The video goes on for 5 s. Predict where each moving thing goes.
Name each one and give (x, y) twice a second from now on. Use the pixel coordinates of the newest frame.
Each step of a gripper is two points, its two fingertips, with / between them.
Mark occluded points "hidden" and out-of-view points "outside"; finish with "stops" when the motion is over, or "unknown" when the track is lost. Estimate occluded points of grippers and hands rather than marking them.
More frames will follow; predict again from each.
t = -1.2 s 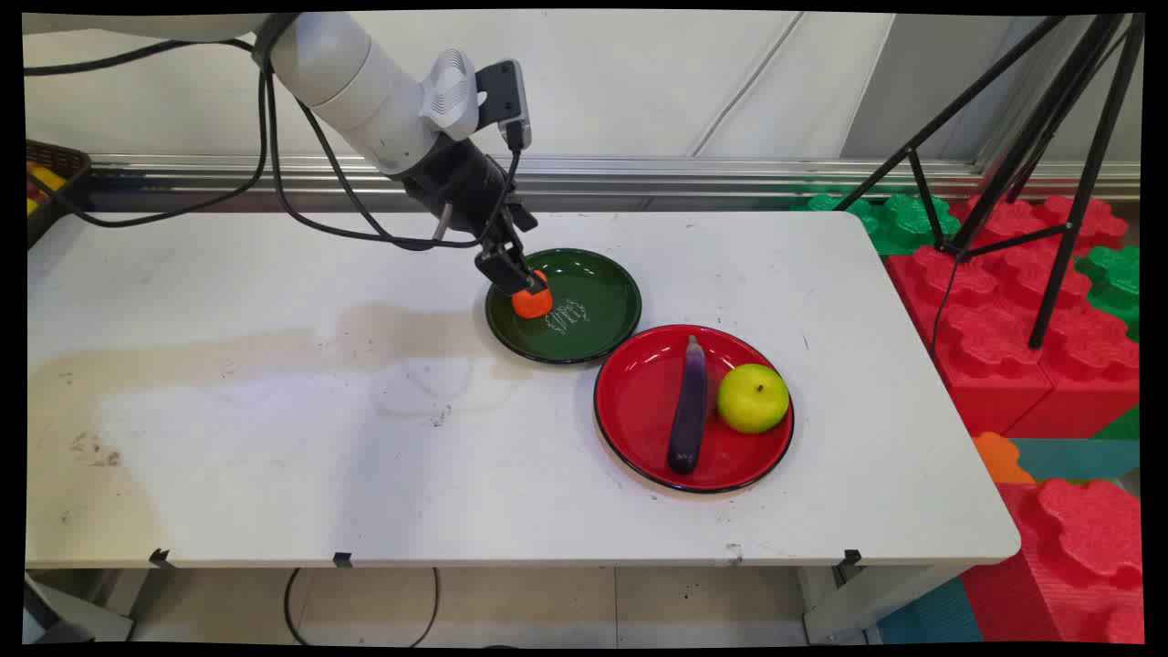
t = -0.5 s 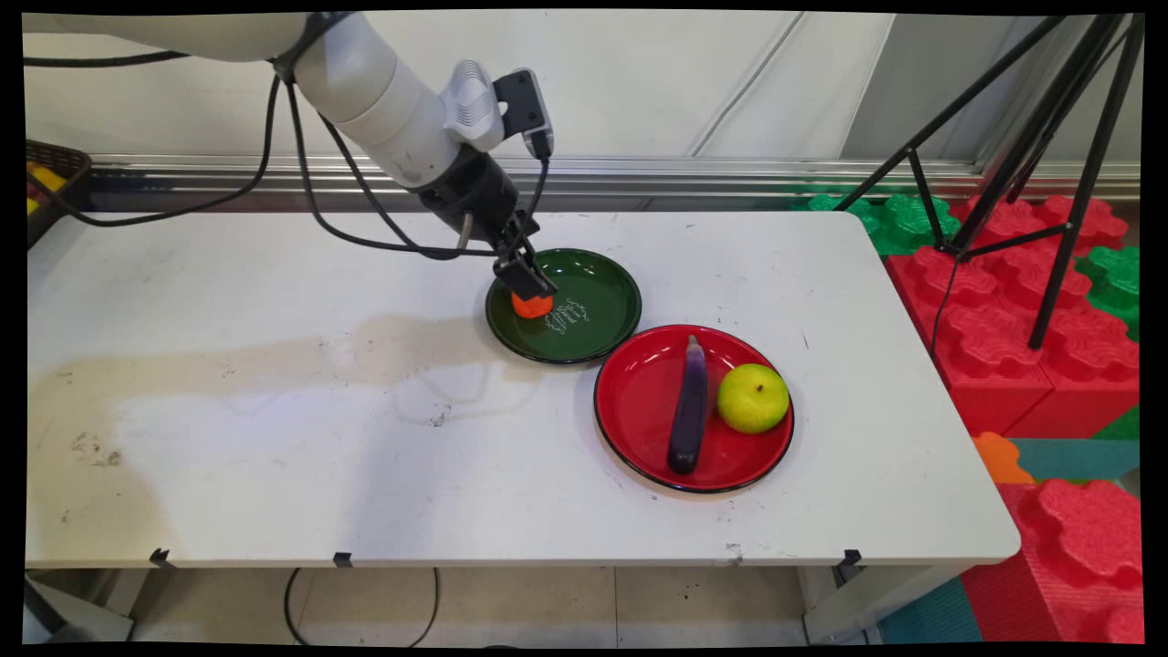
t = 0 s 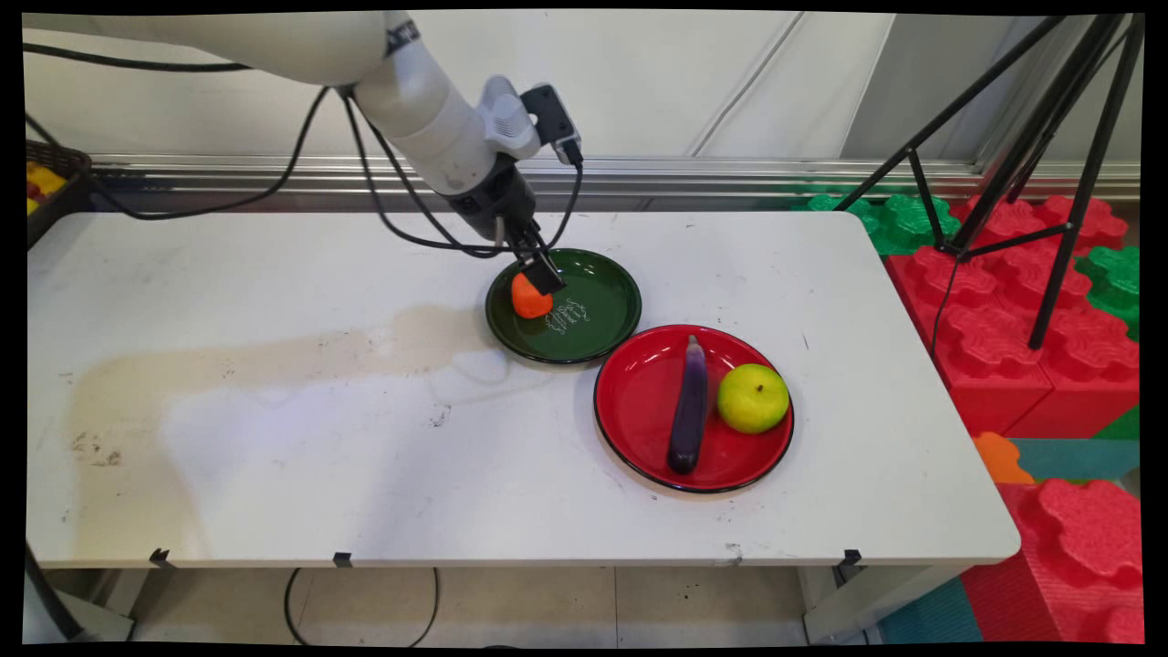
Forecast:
small orange fruit: (531, 296) (531, 296) (531, 296) (529, 291) (527, 283) (524, 274) (517, 312) (511, 353) (510, 392) (520, 411) (518, 424)
black robot gripper: (553, 290)/(548, 268) (555, 297)/(543, 271) (553, 307)/(537, 276) (547, 305)/(531, 275) (539, 296)/(526, 268) (532, 287)/(520, 261) (520, 330)/(516, 300) (509, 376)/(512, 342) (506, 420)/(514, 381) (516, 440)/(522, 400) (515, 451)/(520, 413)

